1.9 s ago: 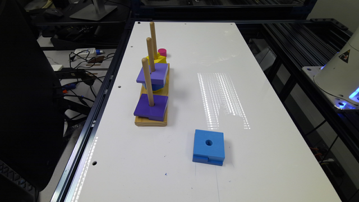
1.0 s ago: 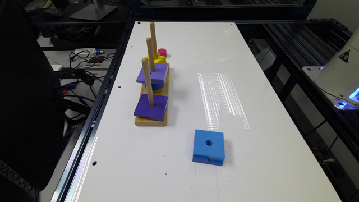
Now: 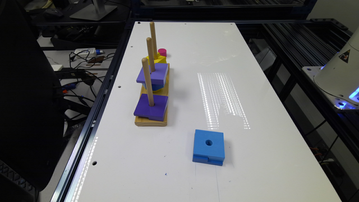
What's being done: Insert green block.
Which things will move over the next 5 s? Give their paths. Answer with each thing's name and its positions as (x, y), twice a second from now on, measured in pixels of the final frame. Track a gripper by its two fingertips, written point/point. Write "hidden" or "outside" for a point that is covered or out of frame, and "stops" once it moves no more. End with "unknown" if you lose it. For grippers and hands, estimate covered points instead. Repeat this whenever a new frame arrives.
green square block: hidden (182, 4) (174, 20) (170, 28) (167, 36) (165, 41) (165, 42) (165, 42) (165, 42) (164, 41) (157, 42)
white robot gripper: outside (181, 20)/(182, 10) (172, 38)/(174, 26) (169, 46)/(171, 33) (165, 54)/(168, 40) (163, 59)/(166, 45) (163, 60)/(166, 46) (163, 60)/(166, 46) (163, 60)/(166, 46) (163, 59)/(165, 45) (155, 60)/(159, 46)

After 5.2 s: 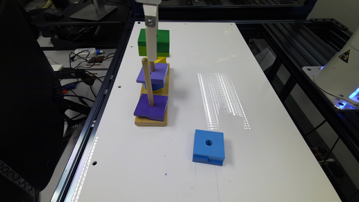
green square block: (154, 43) (148, 43) (146, 45) (144, 48) (144, 52) (144, 54) (144, 54) (144, 54) (145, 53) (146, 56) (146, 56)
white robot gripper: (152, 61)/(156, 47) (146, 62)/(151, 48) (144, 64)/(149, 49) (142, 67)/(147, 52) (142, 71)/(147, 56) (142, 73)/(147, 58) (142, 73)/(147, 58) (142, 73)/(147, 58) (143, 72)/(148, 57) (146, 74)/(150, 59) (146, 75)/(151, 60)

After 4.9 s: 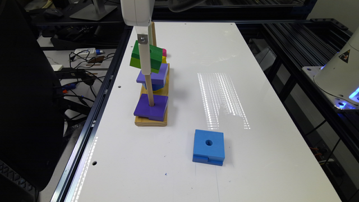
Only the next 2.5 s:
green square block: (146, 56) (146, 57) (146, 58) (146, 59) (146, 62) (146, 64)
white robot gripper: (146, 75)/(151, 59) (146, 75)/(151, 60) (146, 76)/(151, 60) (145, 77)/(150, 62) (144, 81)/(149, 66) (145, 83)/(149, 68)

